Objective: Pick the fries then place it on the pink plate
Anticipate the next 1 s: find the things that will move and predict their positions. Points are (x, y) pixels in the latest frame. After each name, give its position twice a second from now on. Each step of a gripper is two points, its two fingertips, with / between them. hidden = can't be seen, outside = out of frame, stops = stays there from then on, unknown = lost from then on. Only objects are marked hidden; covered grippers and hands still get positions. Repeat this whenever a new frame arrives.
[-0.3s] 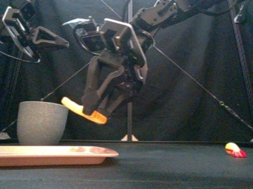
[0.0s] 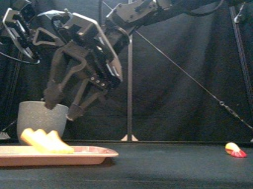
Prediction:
yellow toy fries: (47, 143) (52, 149) (51, 150)
left gripper: (67, 45)/(67, 43) (67, 51)/(67, 49) (67, 52)/(67, 50)
right gripper: (49, 108)/(70, 119) (57, 117)/(75, 125) (82, 76)/(90, 88)

